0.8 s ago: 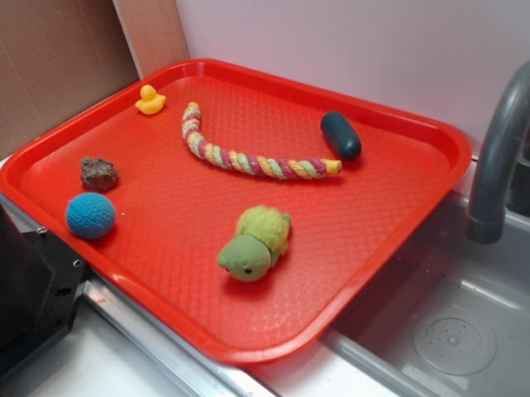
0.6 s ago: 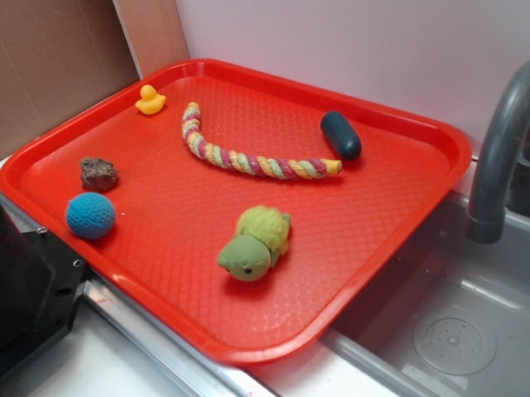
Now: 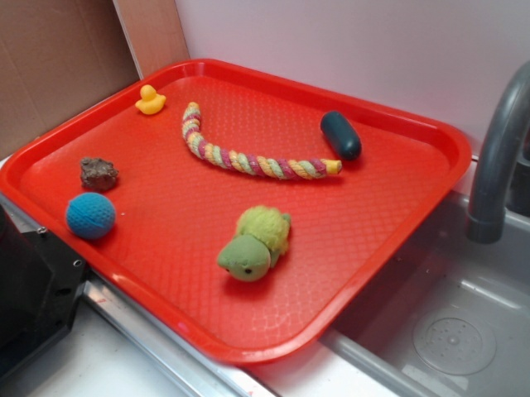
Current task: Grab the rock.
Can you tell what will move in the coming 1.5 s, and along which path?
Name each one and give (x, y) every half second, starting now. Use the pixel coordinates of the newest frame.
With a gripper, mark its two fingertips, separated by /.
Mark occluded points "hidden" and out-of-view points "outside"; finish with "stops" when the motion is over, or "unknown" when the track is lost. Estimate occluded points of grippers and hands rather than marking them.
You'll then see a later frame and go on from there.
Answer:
robot's right gripper: outside (63, 42)/(108, 66) (77, 142)/(113, 169) (99, 165)/(133, 191)

